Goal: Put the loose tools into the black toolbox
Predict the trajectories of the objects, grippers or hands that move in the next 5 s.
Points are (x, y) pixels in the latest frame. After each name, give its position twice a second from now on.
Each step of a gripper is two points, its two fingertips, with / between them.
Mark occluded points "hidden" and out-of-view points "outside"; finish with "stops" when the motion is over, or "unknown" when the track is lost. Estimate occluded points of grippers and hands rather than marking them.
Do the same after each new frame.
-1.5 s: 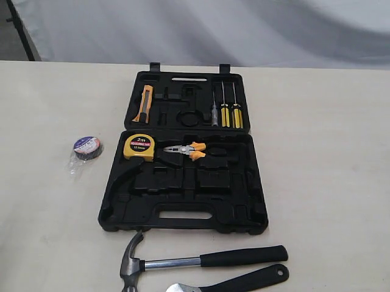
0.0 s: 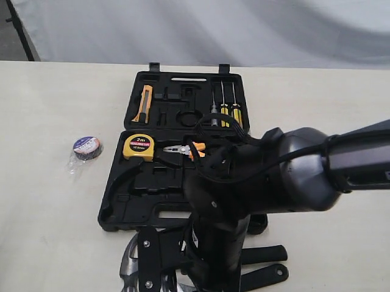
adjustable wrench: (224, 283) (230, 287) (210, 221) (197, 176) (195, 168) (194, 170) stops
claw hammer with black grip: (200, 261) (200, 261) (200, 261) (200, 261) (200, 261) (200, 261) (200, 261) (200, 261) (200, 261) (197, 251) (182, 200)
robot's right gripper: outside/(206, 274) outside/(209, 285) (187, 250)/(183, 230) (191, 162)/(191, 149) (187, 166)/(187, 166) (183, 173)/(183, 173) (183, 165)/(183, 165) (185, 156)/(185, 156) (155, 235)/(159, 222) (156, 278)/(160, 257) (123, 211)/(125, 200)

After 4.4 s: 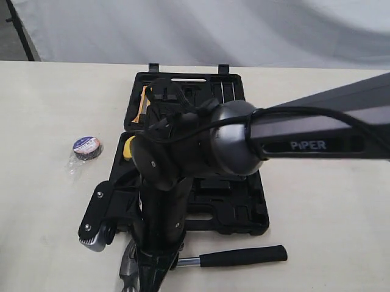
claw hammer with black grip: (200, 261) (185, 210) (177, 181) (180, 186) (182, 189) (182, 191) stops
wrapped electrical tape roll: (87, 148) (87, 148) (87, 148) (87, 148) (87, 148) (87, 148) (87, 148) (87, 148) (85, 151) (105, 112) (172, 93)
robot's right gripper: (153, 273)/(157, 252) (136, 245)/(138, 233) (145, 198)/(146, 189) (147, 200)/(147, 191) (138, 172)/(139, 166) (162, 192)/(162, 192) (75, 122)/(81, 119) (63, 149)/(97, 129) (75, 161)/(97, 145) (95, 121)/(121, 107) (159, 119)/(184, 112)

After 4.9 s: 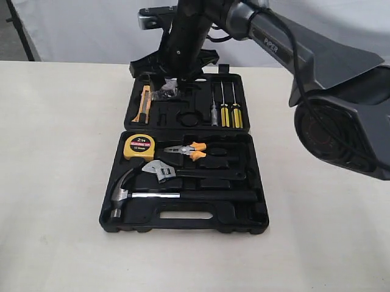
wrapped electrical tape roll: (166, 88) (193, 114) (189, 116) stops
robot's right gripper: (152, 95)/(178, 90) (179, 118)/(203, 114) (177, 122)/(200, 118) (181, 111)/(211, 103) (191, 94)/(192, 93) (182, 124)/(182, 124) (183, 89)/(183, 89) (189, 119)/(189, 119) (192, 97)/(192, 97) (192, 79)/(192, 79) (302, 87)/(302, 87)

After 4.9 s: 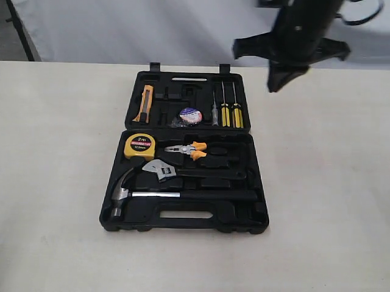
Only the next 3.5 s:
robot's right gripper: (268, 87)/(268, 87) outside outside outside outside outside stops

